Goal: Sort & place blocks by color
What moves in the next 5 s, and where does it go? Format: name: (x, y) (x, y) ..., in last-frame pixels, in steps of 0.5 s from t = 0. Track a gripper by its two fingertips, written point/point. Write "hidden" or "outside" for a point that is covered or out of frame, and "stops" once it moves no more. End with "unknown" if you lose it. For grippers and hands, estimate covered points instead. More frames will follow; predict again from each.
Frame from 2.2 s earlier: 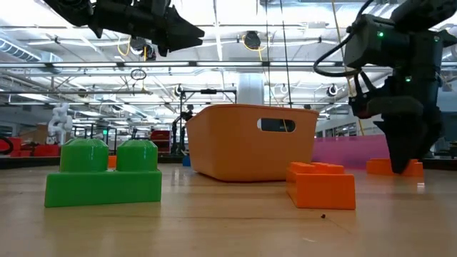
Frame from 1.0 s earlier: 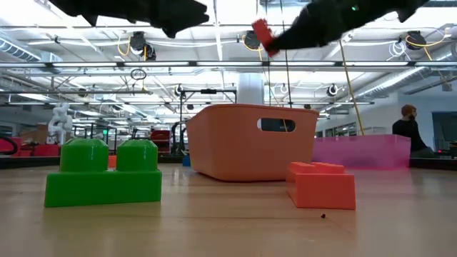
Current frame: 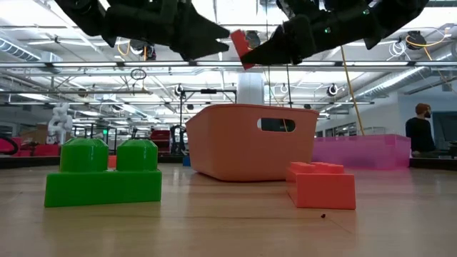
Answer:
orange block: (243, 49) (242, 46) (240, 45) (240, 46) (241, 49) (237, 46) (179, 27) (43, 22) hidden hidden hidden
robot's left gripper: (230, 47)/(230, 34) (231, 48)/(229, 34) (235, 48)/(238, 37) (248, 48)/(252, 37) (247, 48)/(252, 37) (245, 43)/(249, 37) (193, 23)/(196, 13) (57, 42)/(55, 21) outside outside (99, 113)/(116, 108)
robot's right gripper: (247, 58)/(247, 59) (244, 49)/(245, 51) (242, 51)/(242, 53) (243, 57)/(243, 59) (244, 58)/(244, 60) (244, 54)/(243, 58) (245, 67)/(250, 65) (249, 55)/(259, 49) (251, 51)/(262, 46) (251, 53)/(262, 49) (252, 49)/(263, 45)

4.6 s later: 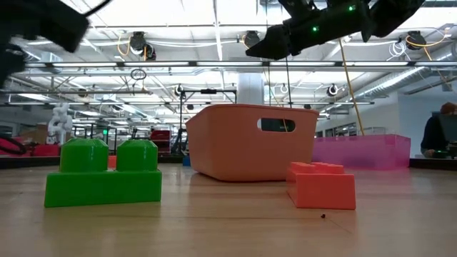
robot's left gripper: outside (103, 115)/(121, 112) (104, 135)/(121, 135) (104, 149)/(124, 148) (104, 158)/(124, 159) (112, 159)/(128, 159) (93, 156)/(105, 157) (106, 142)/(125, 144) (102, 155)/(123, 157) (101, 165)/(121, 167) (105, 167)/(119, 168)
robot's right gripper: (251, 52)/(262, 48) (252, 49)/(263, 45) (255, 34)/(266, 32) (256, 25)/(265, 25) (256, 27)/(265, 27) (257, 38)/(265, 36) (259, 46)/(266, 45) (260, 48)/(267, 46) (264, 41)/(270, 40) (267, 41)/(273, 41) (268, 43)/(274, 42)

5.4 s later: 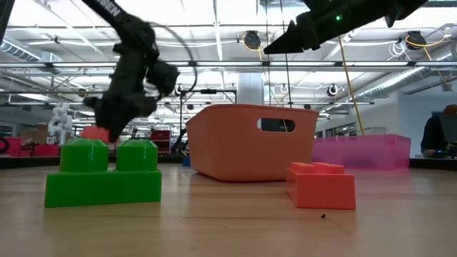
orange block: (100, 136) (95, 78) hidden hidden hidden hidden hidden hidden hidden hidden hidden
green block: (105, 175) (105, 175) (105, 175) (105, 175) (105, 175) (105, 175) (105, 175) (105, 175) (105, 175) (102, 172) (129, 168)
robot's left gripper: (101, 140)/(109, 141) (100, 88)/(104, 85) outside outside outside (83, 80)/(92, 68) (148, 58)/(147, 31) (129, 113)/(115, 79) (110, 151)/(92, 126) (106, 185)/(89, 185) (135, 183)/(135, 183)
robot's right gripper: (269, 51)/(275, 49) (274, 68)/(281, 64) (274, 66)/(280, 64) (273, 65)/(280, 63) (273, 63)/(280, 61) (279, 63)/(284, 59) (290, 70)/(293, 71) (298, 84)/(300, 83) (300, 88)/(301, 85) (300, 89)/(301, 86) (303, 92)/(303, 88)

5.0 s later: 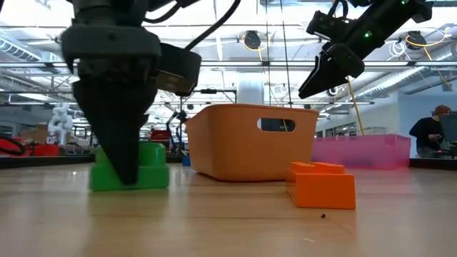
green block: (129, 168) (150, 109) hidden hidden hidden hidden hidden hidden hidden hidden hidden
robot's left gripper: (135, 183)/(135, 183) (141, 135)/(137, 130) (202, 97)/(204, 95) (237, 100)/(241, 98) (240, 123)/(248, 120) (255, 99)/(265, 92) (288, 61)/(294, 53) (258, 45)/(263, 35) (238, 36)/(241, 27) (235, 25)/(238, 14) (235, 32)/(237, 21)
robot's right gripper: (303, 92)/(303, 88) (303, 92)/(304, 86) (303, 71)/(307, 67) (314, 64)/(319, 62) (327, 76)/(330, 74) (339, 69)/(334, 77) (339, 67)/(330, 73) (402, 90)/(381, 100) outside outside outside

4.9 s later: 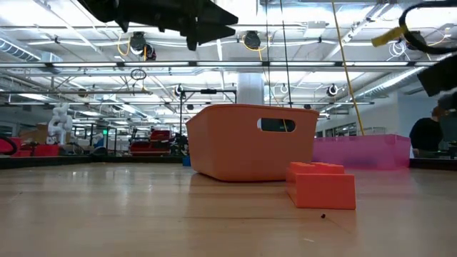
green block: hidden hidden (446, 115) (306, 71) (278, 104) hidden hidden hidden hidden hidden hidden
robot's left gripper: (235, 30)/(237, 20) (234, 34)/(237, 23) (234, 34)/(237, 23) (231, 36)/(232, 26) (222, 46)/(225, 37) (222, 48)/(224, 38) (220, 51)/(222, 43) (223, 43)/(226, 34) (223, 40)/(224, 28) (221, 29)/(219, 14) (219, 31)/(216, 15)
robot's right gripper: outside outside outside/(444, 120) (306, 78)/(300, 80) (282, 108)/(275, 109) (277, 95)/(265, 102) (371, 73)/(346, 89) outside/(431, 88) outside outside outside

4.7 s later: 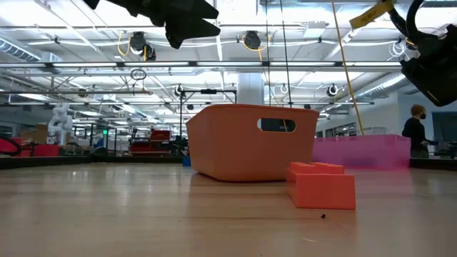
blue block: hidden (455, 180) (455, 180) (455, 180) (456, 180) (452, 175) (416, 150) (380, 125) (346, 103) (348, 113) (350, 122)
robot's left gripper: (219, 31)/(216, 15) (218, 33)/(215, 18) (210, 46)/(207, 32) (208, 51)/(206, 37) (206, 53)/(203, 39) (202, 53)/(200, 40) (204, 54)/(203, 41) (215, 47)/(217, 35) (214, 61)/(219, 53) (212, 67)/(217, 62) (210, 69)/(216, 64)
robot's right gripper: outside outside (431, 74)/(432, 103) outside outside outside (401, 107)/(399, 105) (359, 92)/(362, 90) (346, 98)/(349, 95) (345, 107)/(348, 105) (351, 118)/(353, 116)

